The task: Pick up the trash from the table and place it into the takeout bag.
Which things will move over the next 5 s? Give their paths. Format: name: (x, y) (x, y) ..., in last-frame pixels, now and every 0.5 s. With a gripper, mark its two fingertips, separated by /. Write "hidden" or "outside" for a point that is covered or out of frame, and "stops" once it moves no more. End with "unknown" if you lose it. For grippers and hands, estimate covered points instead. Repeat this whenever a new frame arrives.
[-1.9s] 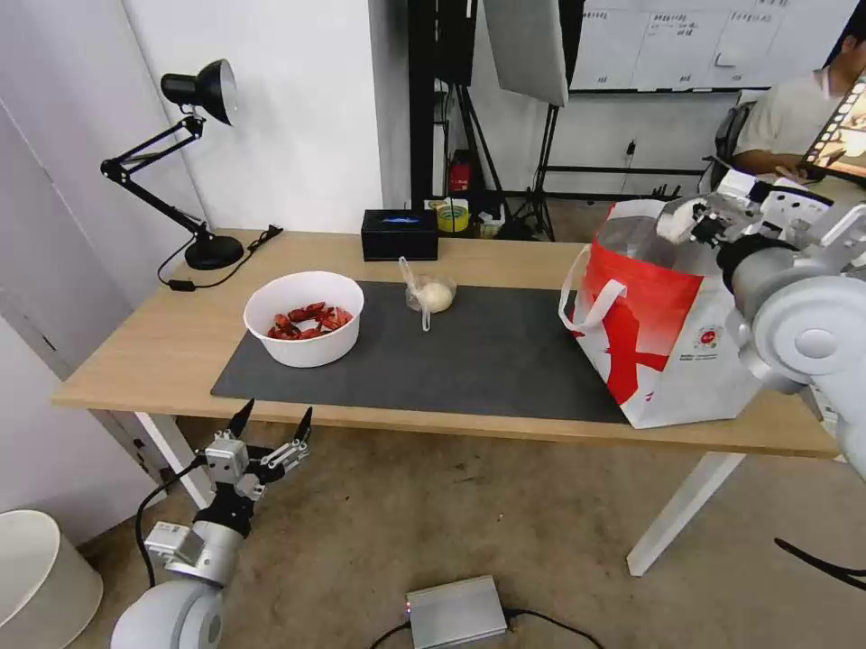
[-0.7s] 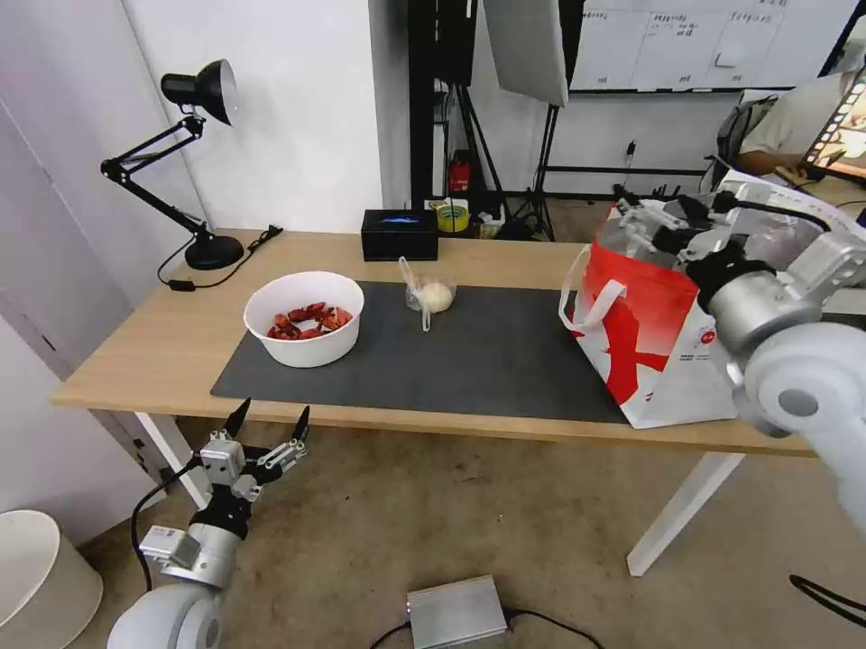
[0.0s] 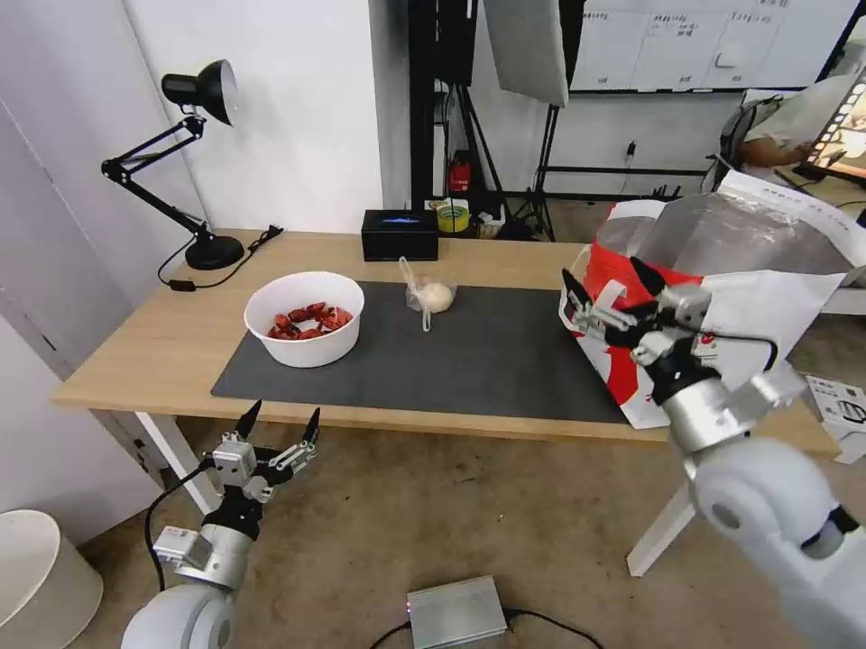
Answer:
robot's left gripper: (258, 405)/(318, 412) (259, 405)/(319, 411) (260, 407)/(320, 413) (259, 402)/(319, 410) (257, 400)/(317, 408) (253, 406)/(314, 411) (246, 408)/(309, 412) (230, 414)/(295, 417) (213, 418)/(279, 420) (218, 419)/(283, 420) (221, 418)/(285, 419)
robot's right gripper: (630, 261)/(565, 274) (680, 317)/(602, 330) (684, 386)/(608, 387) (655, 423)/(584, 419) (654, 421)/(582, 418) (645, 397)/(576, 395) (570, 365)/(511, 367) (514, 315)/(461, 318) (484, 274)/(432, 278) (467, 281)/(418, 283) (465, 273)/(418, 278)

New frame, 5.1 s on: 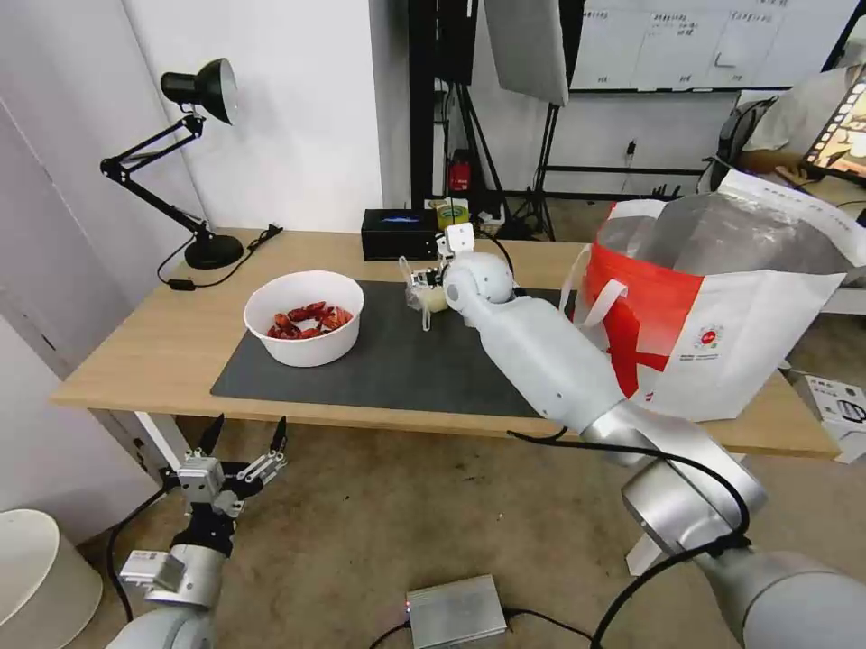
bun in clear plastic bag: (429, 293) (429, 294) (428, 295) (426, 295) (428, 291) (430, 293) (433, 295) (448, 301) (472, 308) (501, 276) (574, 242)
robot's left gripper: (221, 418)/(285, 420) (215, 422)/(280, 422) (211, 424)/(276, 424) (209, 425)/(274, 425) (208, 427)/(274, 427) (215, 426)/(280, 426) (213, 427)/(278, 428) (219, 427)/(283, 428) (234, 423)/(297, 425) (246, 421)/(310, 424) (261, 422)/(323, 426)
robot's right gripper: (465, 270)/(419, 277) (459, 272)/(416, 283) (461, 288)/(419, 299) (457, 294)/(425, 303) (447, 295)/(437, 297) (450, 294)/(449, 294) (442, 302)/(442, 302) (449, 316)/(449, 317) (477, 317)/(477, 317) (501, 295)/(500, 296) (572, 232)/(571, 233)

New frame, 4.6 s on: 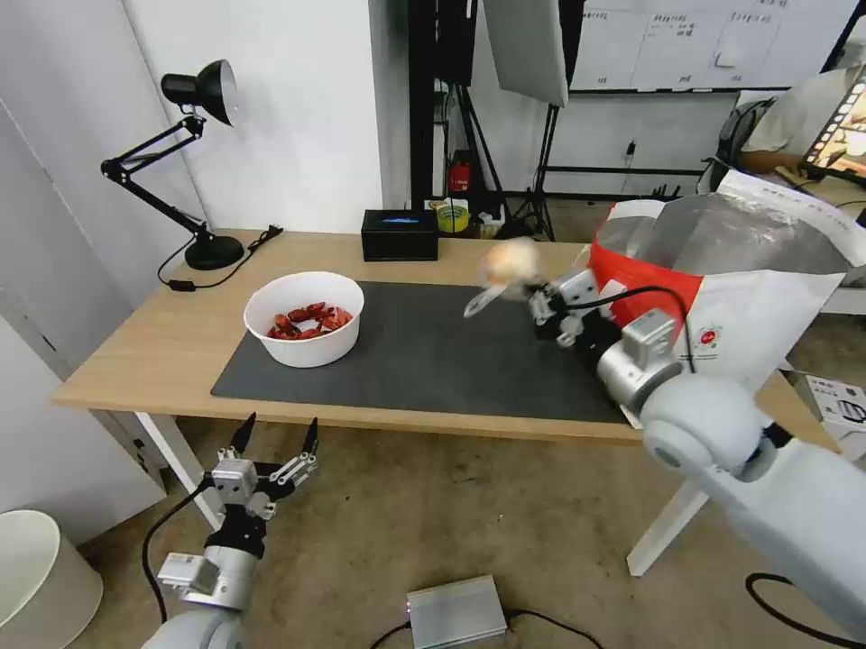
bun in clear plastic bag: (507, 268) (590, 236) (673, 205) (756, 173) (752, 200) (736, 216) hidden hidden hidden hidden hidden
robot's left gripper: (252, 418)/(315, 421) (264, 422)/(326, 427) (267, 423)/(329, 428) (272, 425)/(334, 431) (271, 425)/(333, 431) (273, 425)/(335, 431) (273, 423)/(336, 429) (269, 420)/(332, 426) (260, 411)/(324, 417) (259, 406)/(322, 411) (259, 404)/(322, 409)
robot's right gripper: (516, 279)/(515, 279) (587, 221)/(586, 222) (705, 172)/(704, 172) (765, 187)/(764, 187) (765, 215)/(764, 215) (787, 222)/(738, 220) (811, 205)/(722, 202) (750, 174)/(663, 183) (654, 257)/(579, 271) (653, 319)/(579, 330) (643, 381)/(572, 385)

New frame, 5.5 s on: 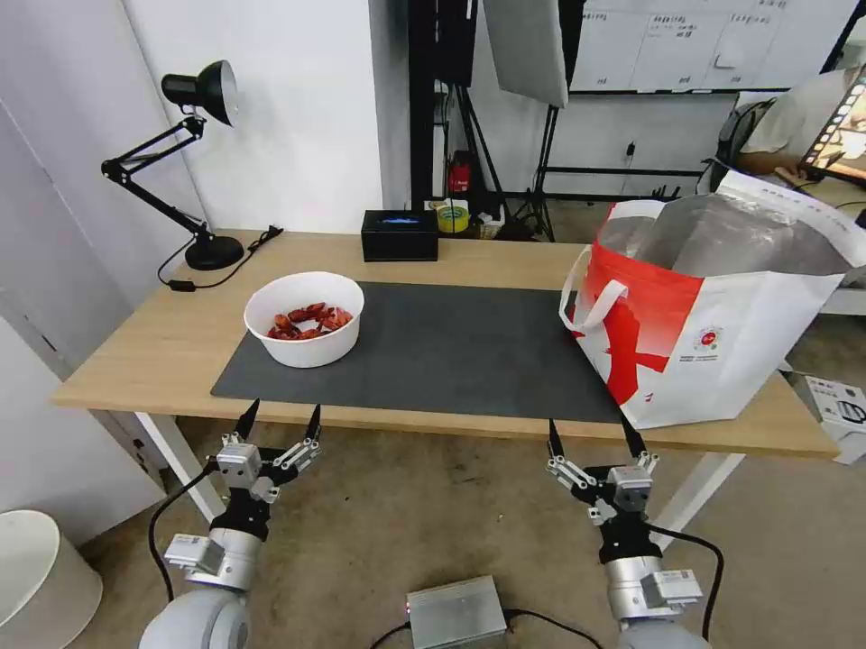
robot's left gripper: (256, 404)/(319, 408) (256, 401)/(319, 406) (259, 390)/(319, 391) (234, 351)/(284, 340) (231, 318)/(277, 303) (239, 316)/(284, 302) (225, 318)/(270, 304) (231, 328)/(275, 314) (238, 330)/(274, 319) (247, 330)/(271, 322) (256, 326)/(266, 323)

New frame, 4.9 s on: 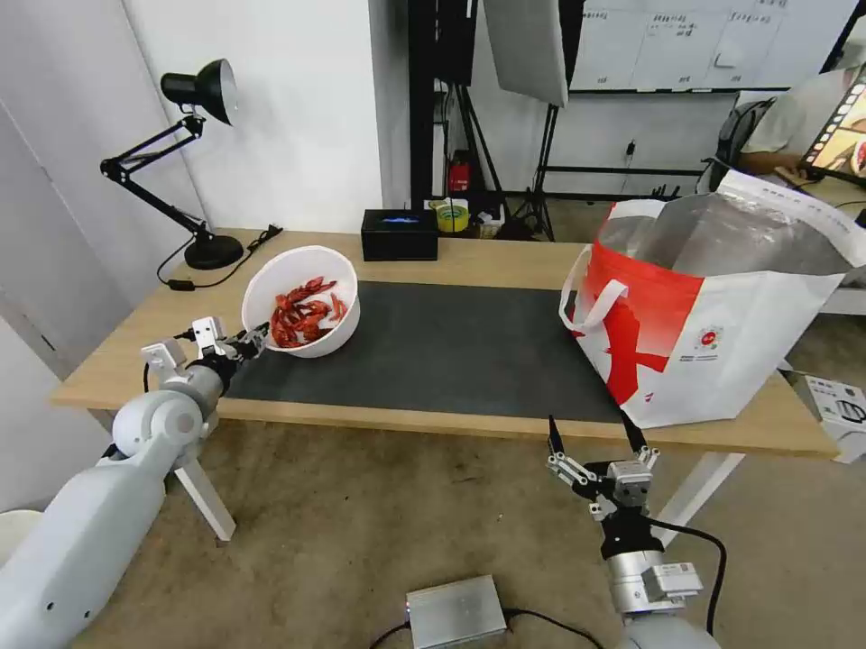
white bowl of crayfish shells: (302, 302) (306, 306) (313, 308) (338, 311) (367, 295) (411, 277) (447, 245) (499, 227) (533, 192) (597, 169) (645, 167)
robot's left gripper: (255, 326)/(267, 323) (260, 321)/(260, 321) (265, 319)/(265, 318) (286, 311)/(286, 311) (313, 286)/(313, 286) (354, 267)/(354, 267) (382, 232)/(383, 232) (434, 209)/(434, 209) (465, 169)/(466, 169) (515, 149)/(515, 149) (571, 149)/(572, 149)

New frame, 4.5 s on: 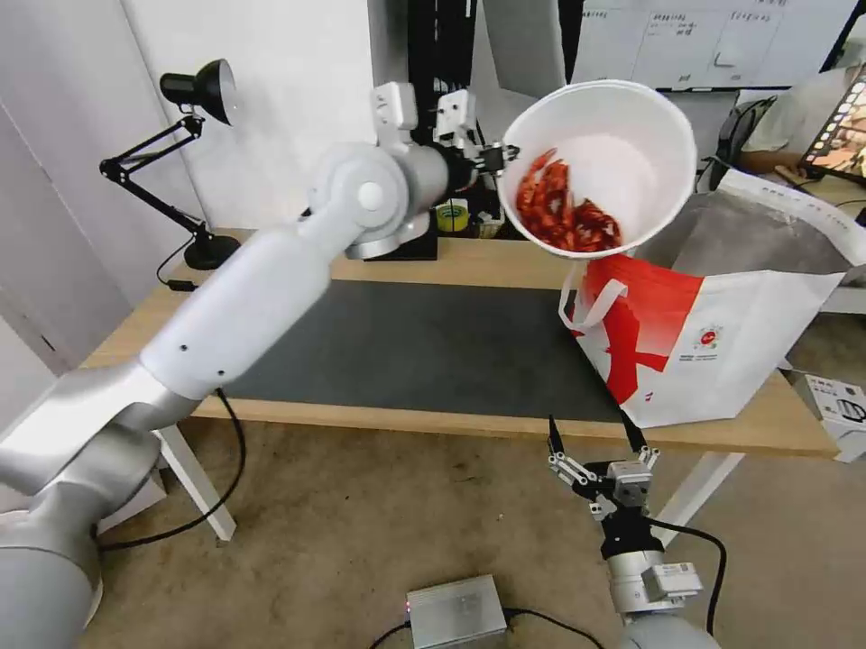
white bowl of crayfish shells: (597, 169) (645, 167) (693, 164) (731, 177) (725, 196) (721, 203) (679, 257) (663, 284) stops
robot's left gripper: (515, 149)/(515, 149) (571, 149)/(572, 149) (616, 143)/(616, 143) (639, 146)/(639, 146) (643, 169)/(643, 169) (638, 183)/(638, 183) (630, 186)/(657, 187) (621, 186)/(665, 188) (603, 179)/(653, 183) (552, 176)/(608, 196) (476, 203)/(525, 221)

